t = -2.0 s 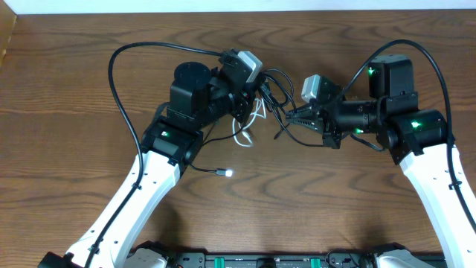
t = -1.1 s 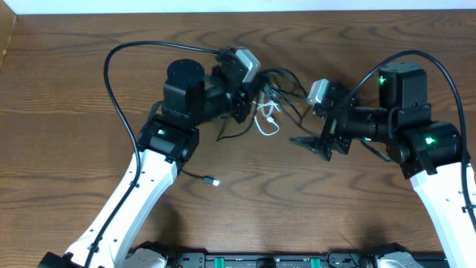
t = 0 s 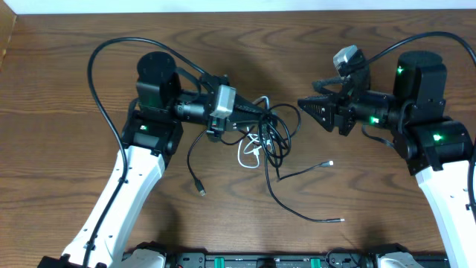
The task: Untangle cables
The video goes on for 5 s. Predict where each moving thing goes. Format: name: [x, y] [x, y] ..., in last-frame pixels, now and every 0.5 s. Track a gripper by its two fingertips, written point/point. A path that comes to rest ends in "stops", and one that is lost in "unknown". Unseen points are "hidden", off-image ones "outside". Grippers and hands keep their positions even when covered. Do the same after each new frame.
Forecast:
black cable with silver plug: [249, 141] [249, 138] [249, 141] [248, 140] [246, 139] [245, 135] [244, 126] [242, 119] [242, 120] [242, 121] [248, 128]
long black cable: [281, 153] [281, 150] [278, 156] [276, 152] [275, 148] [280, 141] [289, 122] [289, 104] [290, 106] [294, 108] [308, 147]
white cable: [254, 140] [256, 134] [254, 140] [258, 139] [261, 139] [264, 136] [267, 127] [267, 120] [268, 122] [272, 124] [284, 140]
robot's left gripper: [267, 122]/[266, 124] [270, 122]/[270, 124] [270, 124]/[270, 126] [271, 123]/[270, 125] [273, 120]/[273, 122] [274, 98]/[274, 100] [271, 84]/[271, 86] [265, 67]/[265, 68] [266, 68]/[267, 70] [271, 71]/[272, 73] [256, 64]/[257, 65]
robot's right gripper: [299, 102]/[312, 88] [289, 114]/[297, 101] [277, 123]/[281, 113] [270, 133]/[272, 121] [273, 133]/[273, 133] [291, 125]/[295, 121] [291, 124]/[310, 109] [293, 113]/[308, 100] [287, 110]/[298, 96] [292, 100]/[292, 100] [295, 112]/[305, 102]

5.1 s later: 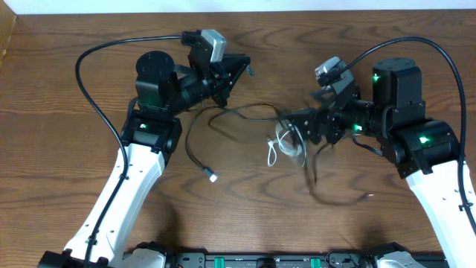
black cable with silver plug: [249, 130] [257, 149] [257, 150] [257, 150] [257, 150] [257, 145] [261, 116] [266, 92] [278, 85] [279, 93] [264, 100]
long black cable: [311, 156] [318, 188] [318, 188] [318, 188] [318, 188] [315, 179] [304, 135] [295, 100] [293, 95] [292, 98] [294, 105]
white cable: [287, 144] [292, 151] [292, 151] [292, 151] [292, 151] [290, 144] [284, 109] [280, 80] [284, 77] [289, 91] [288, 104]
robot's left gripper: [247, 57]/[248, 58] [246, 63]/[247, 64] [234, 104]/[235, 105] [213, 102]/[229, 108] [214, 106]/[231, 111] [214, 105]/[231, 111] [240, 94]/[248, 99] [260, 94]/[269, 119] [280, 87]/[291, 119] [285, 100]/[286, 102] [273, 89]/[274, 90]
robot's right gripper: [288, 118]/[312, 96] [301, 129]/[333, 110] [309, 165]/[339, 149] [280, 195]/[301, 177] [274, 197]/[295, 185] [275, 187]/[275, 187] [272, 119]/[272, 119] [285, 88]/[285, 88] [282, 83]/[282, 83] [278, 88]/[278, 88] [294, 87]/[294, 87]

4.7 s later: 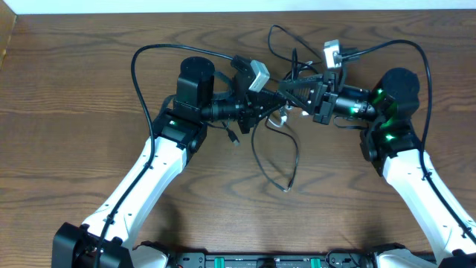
black cable with silver plug: [277, 100] [255, 100] [238, 100] [235, 100] [214, 112] [203, 133] [205, 141] stops
long black cable: [293, 100] [295, 108] [300, 115] [321, 122] [334, 128] [339, 129] stops
white cable: [290, 100] [286, 106] [287, 109] [307, 106] [317, 106] [320, 108] stops
robot's left gripper: [285, 100]/[285, 101] [252, 78]/[253, 79] [191, 70]/[192, 71] [182, 72]/[183, 72] [130, 76]/[131, 76] [33, 121]/[34, 120] [82, 105]/[93, 100] [202, 101]/[225, 122] [267, 115]/[278, 146] [275, 122]/[283, 154] [286, 132]/[290, 163]
robot's right gripper: [280, 88]/[280, 88] [298, 87]/[298, 87] [327, 98]/[327, 98] [339, 105]/[339, 105] [360, 122]/[360, 122] [364, 122]/[364, 122] [362, 119]/[362, 119] stops

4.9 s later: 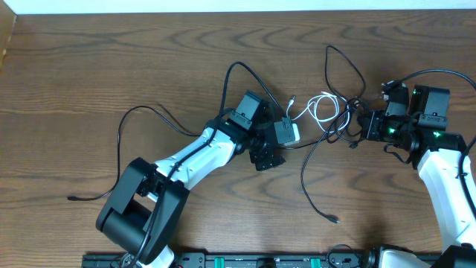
black cable with silver plug: [205, 141] [201, 143] [191, 142] [137, 123] [37, 148] [35, 154] [32, 165] [31, 176] [39, 183] stops
long black cable: [339, 127] [339, 127] [339, 127] [339, 127] [339, 127] [339, 127] [339, 127] [339, 127] [339, 127] [339, 127] [324, 96]
white cable: [321, 109] [321, 109] [321, 108] [321, 107] [322, 106] [322, 106] [322, 106] [322, 106] [322, 106] [322, 106] [312, 94]
robot's left gripper: [283, 128]/[288, 160] [290, 140]/[293, 168] [288, 150]/[288, 151] [201, 78]/[202, 79] [74, 85]/[76, 85] [61, 97]/[63, 97] [8, 130]/[9, 129] outside outside/[24, 134] [72, 104]/[106, 93] [192, 89]/[223, 103]
robot's right gripper: [360, 119]/[360, 119] [360, 119]/[360, 119] [359, 119]/[359, 119] [359, 119]/[359, 119] [359, 119]/[359, 119] [359, 119]/[359, 119] [359, 119]/[359, 119] [359, 119]/[359, 119] [359, 118]/[359, 118] [359, 118]/[359, 118] [342, 89]/[342, 89]

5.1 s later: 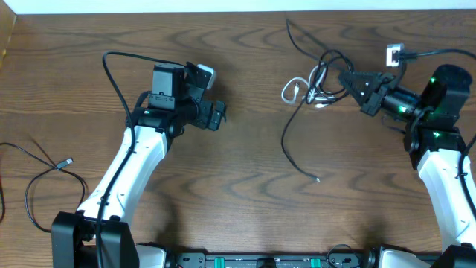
long black cable: [318, 86] [317, 82] [318, 82] [316, 83] [312, 86] [305, 89] [320, 80] [296, 108] [277, 130] stops
white cable: [308, 89] [303, 97] [305, 95] [307, 94] [307, 92] [303, 94] [308, 100] [302, 115] [297, 127] stops
robot's left gripper: [196, 92]/[227, 106] [209, 92]/[237, 108] [248, 91]/[271, 115] [269, 97]/[289, 127] [288, 107]/[305, 140] [297, 121]/[298, 123] [243, 106]/[244, 107] [221, 99]/[222, 99] stops
robot's right gripper: [340, 76]/[340, 76] [339, 73]/[339, 73] [339, 73]/[339, 73] [339, 74]/[339, 74] [332, 76]/[332, 76] [323, 81]/[323, 81] [357, 76]/[357, 76] [354, 91]/[358, 90] [329, 124]/[337, 124] [315, 142]/[324, 139] [304, 133]/[311, 129]

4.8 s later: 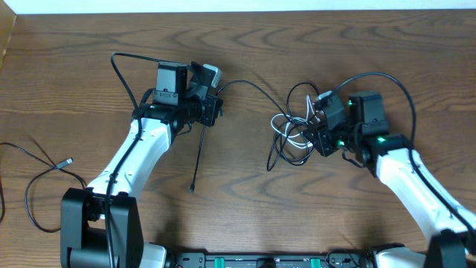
long black cable: [277, 130] [276, 130] [267, 129] [268, 114] [269, 110] [258, 114] [244, 118] [244, 116] [244, 115] [247, 115] [248, 114]
white cable: [297, 127] [295, 127] [291, 125] [281, 116] [282, 120] [273, 120] [260, 118] [253, 118] [252, 118] [254, 117] [257, 117]
robot's left gripper: [222, 99]/[223, 99] [222, 99]/[223, 100] [211, 99]/[233, 109] [249, 101]/[266, 121] [264, 106]/[281, 131] [269, 117]/[270, 118] [243, 109]/[244, 110] [243, 104]/[244, 104] [232, 99]/[259, 117] [226, 115]/[245, 126] [241, 107]/[242, 108]
robot's right gripper: [304, 133]/[313, 128] [303, 134]/[310, 130] [298, 129]/[298, 129] [290, 106]/[290, 106] [284, 107]/[284, 107] [283, 110]/[283, 110] [300, 102]/[300, 102] [307, 102]/[308, 101] [286, 116]/[297, 111] [286, 116]/[297, 111] [285, 110]/[293, 106]

